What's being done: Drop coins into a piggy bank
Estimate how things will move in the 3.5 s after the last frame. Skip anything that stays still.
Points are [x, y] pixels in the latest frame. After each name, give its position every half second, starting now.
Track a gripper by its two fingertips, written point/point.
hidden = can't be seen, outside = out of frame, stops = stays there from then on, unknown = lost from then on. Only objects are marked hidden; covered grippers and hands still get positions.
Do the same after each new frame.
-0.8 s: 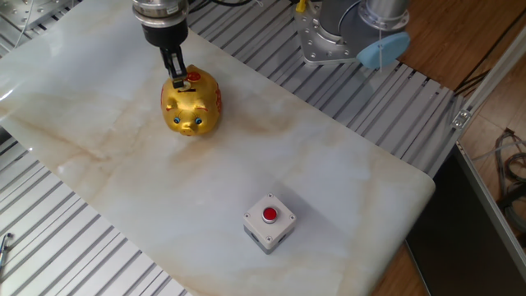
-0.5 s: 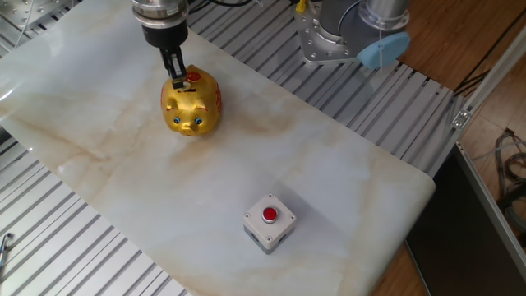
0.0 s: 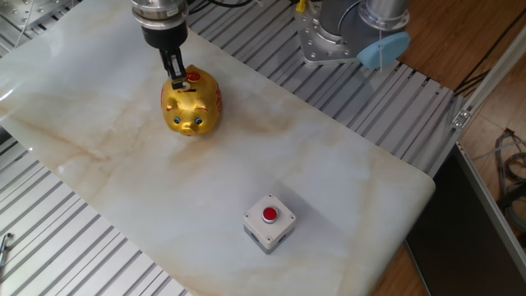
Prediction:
gripper: [179, 85]/[179, 85] [178, 86]/[177, 85] [178, 90]/[176, 84] [179, 93]/[176, 86] [180, 88]/[180, 88] [188, 90]/[187, 90] [203, 97]/[202, 96] [211, 90]/[211, 90]

